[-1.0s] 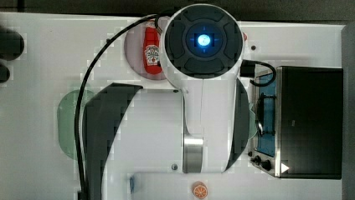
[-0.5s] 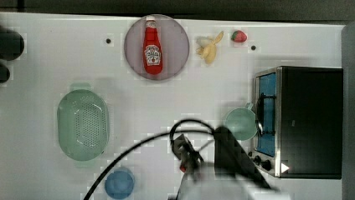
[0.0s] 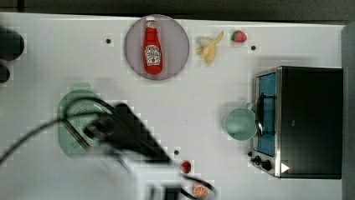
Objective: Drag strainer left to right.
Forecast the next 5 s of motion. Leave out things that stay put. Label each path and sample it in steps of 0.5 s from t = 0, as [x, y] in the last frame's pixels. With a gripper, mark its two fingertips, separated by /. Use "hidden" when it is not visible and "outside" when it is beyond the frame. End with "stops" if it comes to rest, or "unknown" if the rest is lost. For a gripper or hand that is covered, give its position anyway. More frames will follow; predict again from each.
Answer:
green oval strainer: [83, 125] [83, 125] [83, 125] [83, 125] [83, 125] [85, 124] [87, 124] [101, 121] [118, 118] [138, 116] [155, 117]
gripper: [146, 162]/[117, 126] [80, 150]/[66, 123] [65, 148]/[56, 121] [75, 139]/[73, 115] [98, 133]/[99, 111] [97, 128]/[98, 106] [103, 131]/[104, 109] [118, 131]/[119, 109] [135, 124]/[136, 102] [156, 124]/[157, 102] [171, 125]/[172, 103]

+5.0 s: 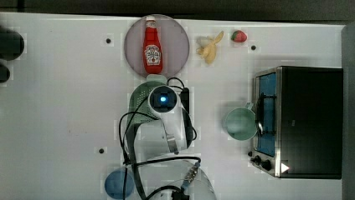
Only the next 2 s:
green oval strainer: [153, 117] [175, 121] [186, 118] [194, 117] [195, 117]
gripper: [170, 124]/[170, 102] [188, 130]/[188, 109] [203, 120]/[203, 97] [207, 128]/[206, 106] [204, 123]/[195, 99]

